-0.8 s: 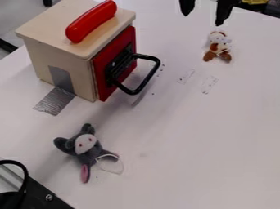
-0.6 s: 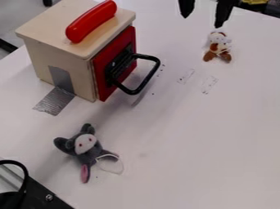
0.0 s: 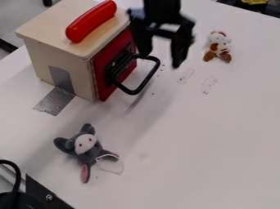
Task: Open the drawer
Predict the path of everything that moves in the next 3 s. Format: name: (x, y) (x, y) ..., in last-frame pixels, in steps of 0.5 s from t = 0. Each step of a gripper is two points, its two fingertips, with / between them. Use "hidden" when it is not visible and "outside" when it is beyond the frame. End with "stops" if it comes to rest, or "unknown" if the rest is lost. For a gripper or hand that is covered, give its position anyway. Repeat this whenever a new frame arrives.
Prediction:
wooden drawer with red front: (91, 57) (91, 57) (90, 56) (93, 58) (112, 65) (132, 73) (137, 75)
black robot gripper: (145, 57)/(175, 68) (128, 87)/(154, 102) (131, 93)/(151, 105) (139, 93)/(149, 98) (161, 103)/(168, 108) (184, 114)/(191, 118) (189, 107)/(203, 113)

